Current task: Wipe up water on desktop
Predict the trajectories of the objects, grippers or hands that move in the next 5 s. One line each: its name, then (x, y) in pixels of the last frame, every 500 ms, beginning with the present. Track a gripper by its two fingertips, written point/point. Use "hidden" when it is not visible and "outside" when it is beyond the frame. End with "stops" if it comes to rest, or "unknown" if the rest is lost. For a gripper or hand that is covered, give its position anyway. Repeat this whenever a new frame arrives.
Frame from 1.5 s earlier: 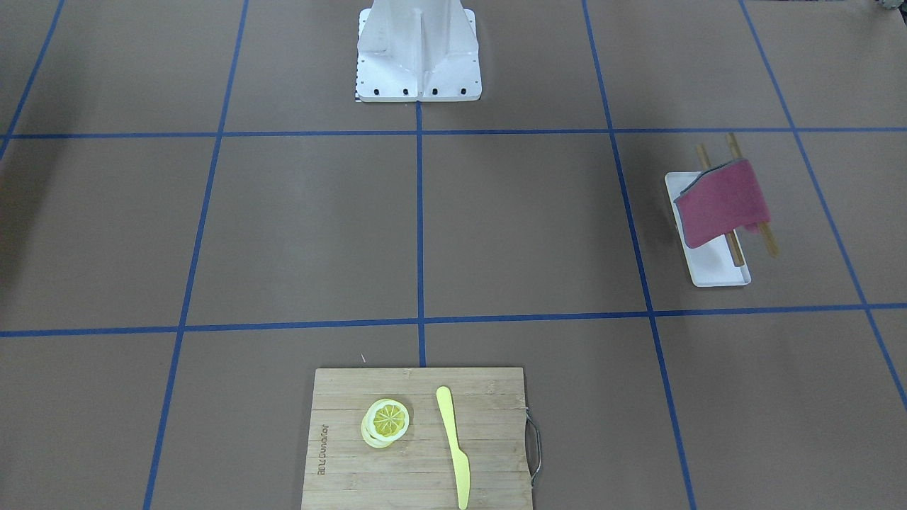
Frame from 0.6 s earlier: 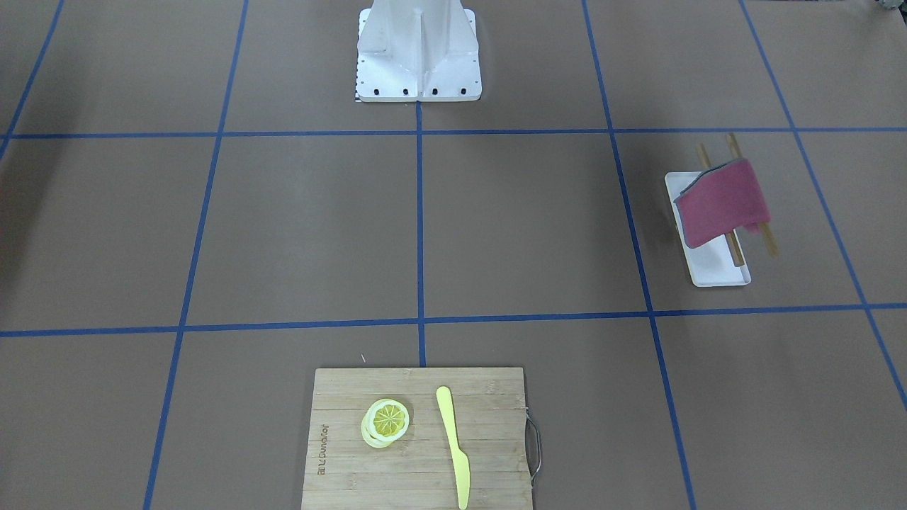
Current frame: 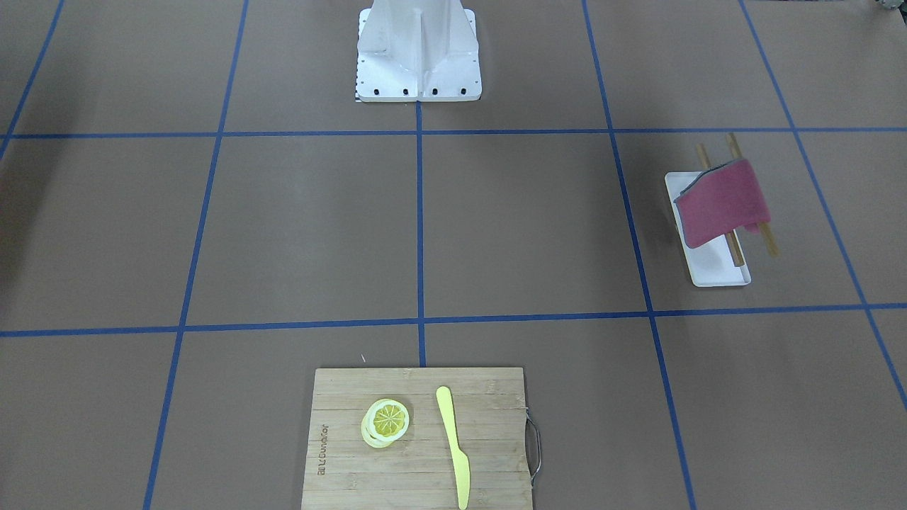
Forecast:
pink cloth: (723, 203) (723, 203) (723, 203) (723, 203) (723, 203) (723, 203) (723, 203) (723, 202) (723, 202) (723, 201) (690, 204)
robot's left gripper: outside outside/(902, 191) (902, 209)/(848, 195) (828, 204)/(780, 197) (779, 203)/(734, 198) (771, 199)/(732, 196) (780, 195)/(736, 193) (770, 199)/(740, 198) (756, 200)/(748, 200) (749, 196)/(748, 196) (728, 199)/(726, 199)

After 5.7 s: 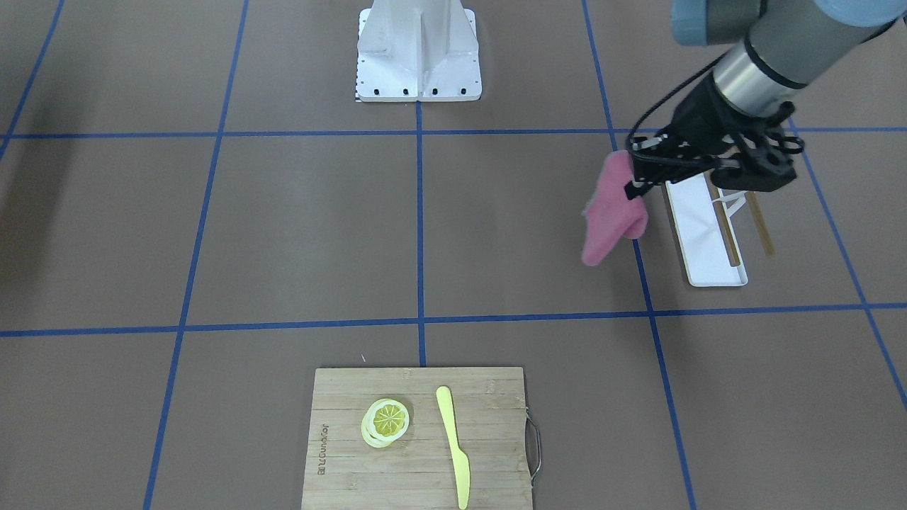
pink cloth: (614, 210) (483, 205) (360, 201) (356, 203) (355, 207) (355, 211) (356, 210) (356, 205) (356, 198) (358, 191) (359, 183)
robot's left gripper: (554, 181)/(553, 181) (412, 167)/(410, 167) (363, 175)/(360, 175) (355, 179)/(353, 179) (351, 182)/(350, 183) (355, 187)/(354, 188) (358, 188)/(356, 188) (356, 179)/(355, 180) (355, 173)/(354, 174) (367, 166)/(365, 166) (364, 159)/(362, 160)
robot's right gripper: outside outside (94, 96)/(42, 152) (207, 95)/(158, 150) (297, 114)/(250, 164) (343, 114)/(299, 161) (360, 109)/(317, 155) (354, 117)/(308, 161) (365, 116)/(321, 158) (363, 123)/(328, 156) (363, 123)/(329, 156)

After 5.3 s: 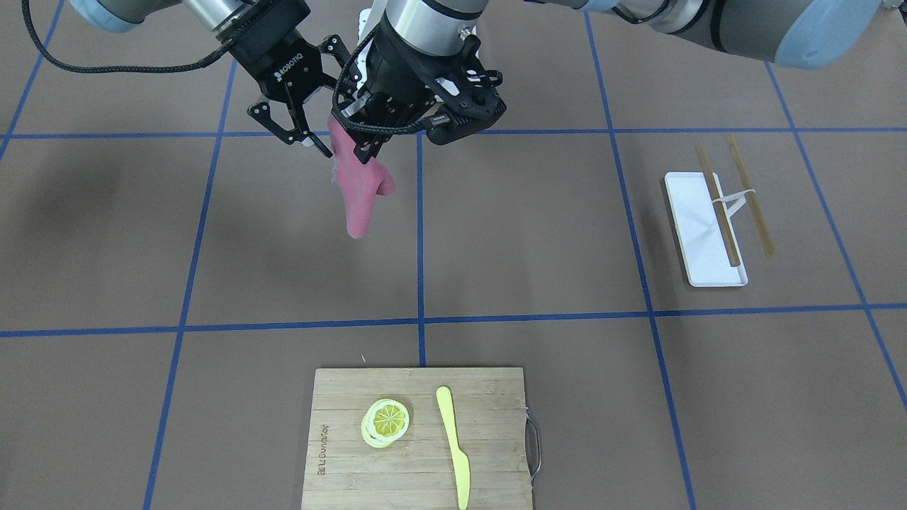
pink cloth: (360, 178) (363, 177) (365, 175) (333, 188) (292, 205) (250, 222) (283, 206) (335, 181) (309, 196) (282, 211) (258, 225)
robot's left gripper: (362, 157)/(360, 158) (360, 155)/(359, 155) (364, 153)/(357, 155) (407, 143)/(361, 157) (501, 163)/(449, 178) (575, 188)/(524, 201) (590, 195)/(539, 209) (603, 198)/(553, 212) stops
robot's right gripper: (364, 123)/(331, 155) (358, 132)/(345, 145) (352, 137)/(350, 139) (339, 142)/(336, 145) (282, 179)/(280, 180) (239, 201)/(237, 202) (302, 184)/(299, 185) (354, 163)/(352, 164) (253, 193)/(251, 194) (180, 196)/(177, 197) (276, 203)/(274, 204)

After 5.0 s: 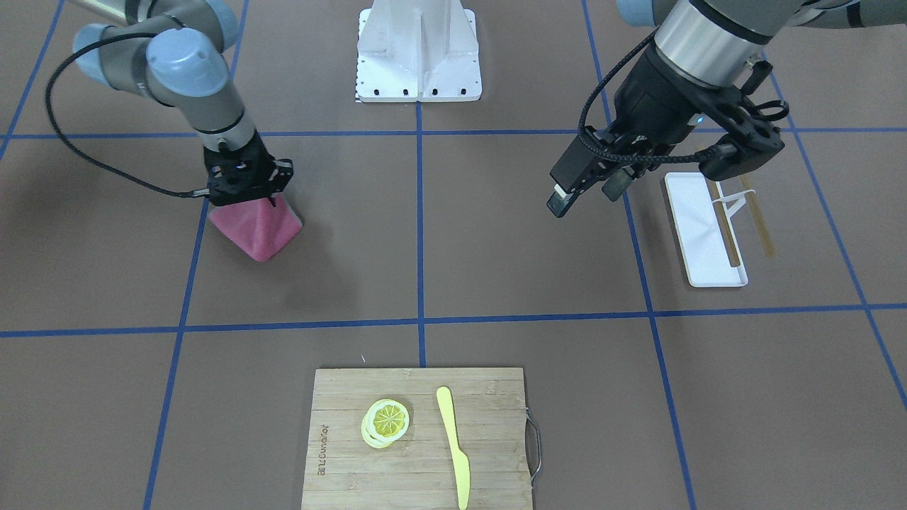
pink cloth: (256, 225) (324, 218) (284, 210) (178, 202) (84, 195) hidden hidden hidden hidden hidden hidden
robot's left gripper: (605, 198)/(555, 211) (614, 193)/(565, 207) (677, 196)/(628, 204) (800, 217)/(742, 216) (893, 213)/(828, 207) outside/(849, 199) outside/(850, 198) outside/(850, 198) outside/(851, 194) outside/(894, 171) outside
robot's right gripper: (273, 203)/(271, 204) (356, 194)/(354, 194) (330, 202)/(327, 202) (205, 191)/(202, 192) (61, 168)/(58, 168) outside outside outside outside outside outside

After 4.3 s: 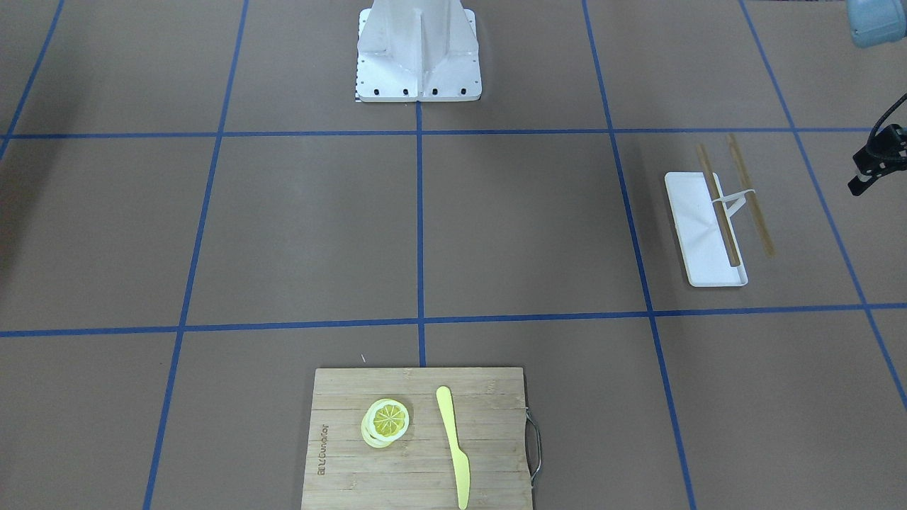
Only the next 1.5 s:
robot's left gripper: outside/(868, 184) outside stops

